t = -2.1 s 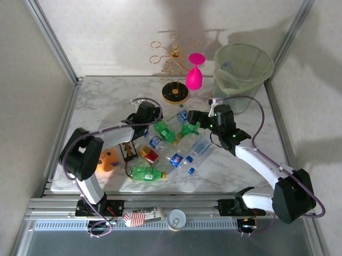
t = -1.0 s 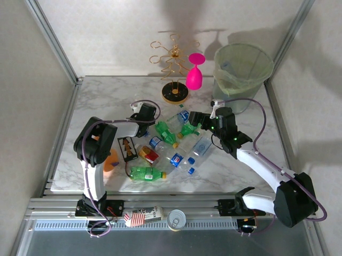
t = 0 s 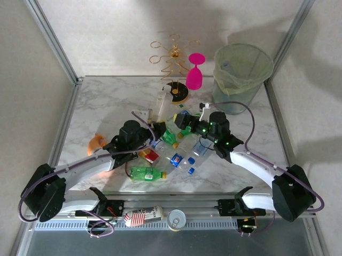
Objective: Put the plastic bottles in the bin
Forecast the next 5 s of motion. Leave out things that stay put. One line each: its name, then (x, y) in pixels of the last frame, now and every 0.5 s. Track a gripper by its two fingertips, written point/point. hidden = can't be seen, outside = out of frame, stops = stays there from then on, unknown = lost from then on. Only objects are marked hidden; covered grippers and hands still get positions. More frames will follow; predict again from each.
clear bottle with white cap: (162, 106) (169, 117) (170, 119) (171, 119) (204, 86) (229, 63) (241, 56) hidden hidden hidden hidden
robot's left gripper: (155, 120)/(164, 121) (161, 131)/(169, 134) (162, 133)/(170, 137) (155, 130)/(170, 135) (136, 128)/(152, 127) (127, 132)/(143, 128) (122, 134)/(137, 128) (120, 134)/(135, 129) (121, 136)/(136, 130) (127, 143)/(140, 134) (126, 160)/(138, 148)
robot's right gripper: (175, 116)/(187, 117) (162, 119)/(173, 119) (162, 119)/(168, 120) (163, 119)/(170, 120) (193, 87)/(202, 88) (235, 41)/(246, 44) (243, 46)/(254, 50) (235, 50)/(252, 56) (238, 44)/(258, 52) (208, 74)/(228, 79) (192, 100)/(210, 102)

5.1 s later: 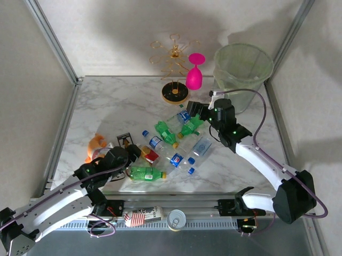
green bottle with yellow cap: (147, 174) (147, 174) (147, 174) (148, 174) (152, 158) (156, 142) (167, 130) (175, 127) (176, 127) (179, 128) (180, 127)
robot's left gripper: (125, 163)/(137, 150) (128, 176)/(137, 160) (132, 182)/(140, 166) (136, 181)/(142, 167) (136, 178)/(141, 167) (139, 146)/(144, 136) (153, 125)/(161, 118) (166, 121)/(174, 117) (166, 122)/(174, 118) (171, 124)/(179, 121) (173, 124)/(181, 121)
robot's right gripper: (191, 102)/(208, 104) (187, 108)/(204, 109) (190, 111)/(208, 113) (192, 113)/(210, 114) (193, 113)/(211, 114) (185, 118)/(201, 115) (179, 132)/(190, 125) (178, 136)/(187, 128) (177, 136)/(187, 129) (179, 134)/(189, 128) (177, 133)/(184, 129)

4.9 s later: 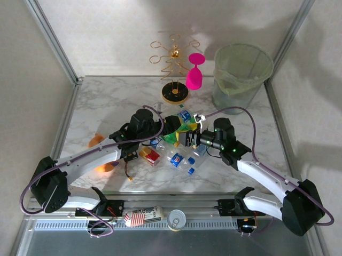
green bottle with yellow cap: (180, 127) (182, 125) (202, 107) (213, 97) (224, 88) (231, 82) stops
robot's left gripper: (173, 124)/(181, 121) (170, 124)/(182, 119) (141, 123)/(154, 115) (136, 135)/(149, 128) (130, 138)/(144, 131) (129, 139)/(143, 131) (131, 137)/(145, 131) (134, 133)/(149, 126) (133, 130)/(147, 124) (131, 133)/(145, 126) (131, 133)/(145, 126)
robot's right gripper: (176, 133)/(185, 128) (178, 132)/(185, 128) (197, 108)/(207, 107) (239, 54)/(251, 58) (238, 52)/(248, 57) (237, 46)/(254, 54) (225, 72)/(243, 79) (203, 125)/(217, 132) (198, 142)/(215, 150) (196, 142)/(212, 149) (199, 144)/(213, 151)

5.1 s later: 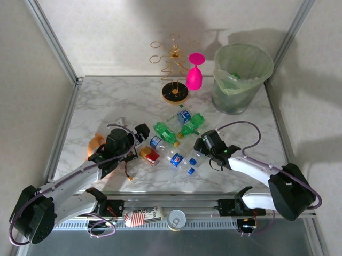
water bottle with pale blue label: (202, 149) (204, 150) (205, 150) (206, 149) (210, 115) (228, 76) (239, 57) (233, 63) (229, 69) stops
robot's left gripper: (131, 133)/(145, 126) (130, 133)/(144, 126) (130, 133)/(144, 126) (130, 133)/(144, 126) (130, 134)/(144, 126) (129, 136)/(143, 128) (127, 136)/(141, 129) (124, 137)/(139, 129) (125, 138)/(140, 130) (128, 138)/(142, 130) (131, 138)/(144, 129)
robot's right gripper: (199, 144)/(214, 151) (199, 147)/(213, 153) (200, 148)/(210, 152) (200, 146)/(210, 150) (200, 115)/(209, 117) (224, 66)/(235, 69) (239, 45)/(249, 50) (235, 53)/(247, 57) (233, 44)/(253, 51) (199, 75)/(221, 75) (180, 133)/(196, 128)

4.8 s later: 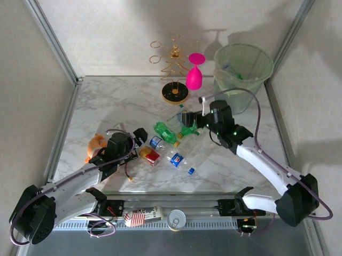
clear Pepsi bottle: (177, 160) (177, 160) (177, 160) (176, 160) (175, 161) (169, 149) (191, 102) (235, 57) (244, 46) (236, 61) (233, 83)
robot's left gripper: (130, 139)/(143, 131) (132, 138)/(144, 128) (133, 138)/(146, 129) (133, 138)/(146, 128) (133, 138)/(146, 128) (133, 138)/(145, 129) (133, 138)/(145, 129) (130, 139)/(142, 130) (125, 144)/(137, 135) stops
robot's right gripper: (184, 113)/(203, 109) (174, 160)/(188, 154) (173, 169)/(188, 160) (175, 170)/(187, 161) (176, 169)/(184, 162) (168, 160)/(176, 153) (179, 109)/(189, 105) (232, 58)/(244, 61) (238, 48)/(248, 52) (229, 60)/(242, 65) (227, 49)/(247, 55)

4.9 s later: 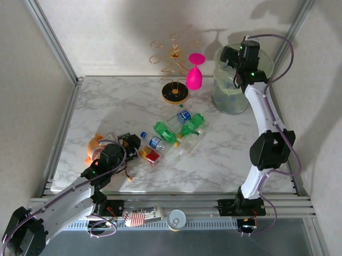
bottle with red and gold label: (149, 155) (149, 155) (149, 155) (149, 155) (149, 155) (149, 155) (149, 147) (152, 135) (157, 130) (156, 135) (156, 136)
robot's left gripper: (125, 146)/(136, 137) (130, 149)/(141, 139) (137, 156)/(149, 146) (138, 160)/(150, 150) (141, 159)/(152, 150) (144, 157)/(154, 149) (147, 153)/(154, 147) (148, 133)/(153, 128) (158, 128)/(162, 126) (155, 133)/(158, 133) (156, 135)/(159, 135)
robot's right gripper: (228, 51)/(247, 58) (200, 66)/(222, 67) (184, 112)/(203, 111) (184, 117)/(202, 118) (186, 120)/(204, 121) (189, 121)/(207, 122) (187, 123)/(204, 123) (167, 136)/(180, 129) (158, 145)/(169, 136) (159, 143)/(167, 135) (157, 146)/(161, 141)

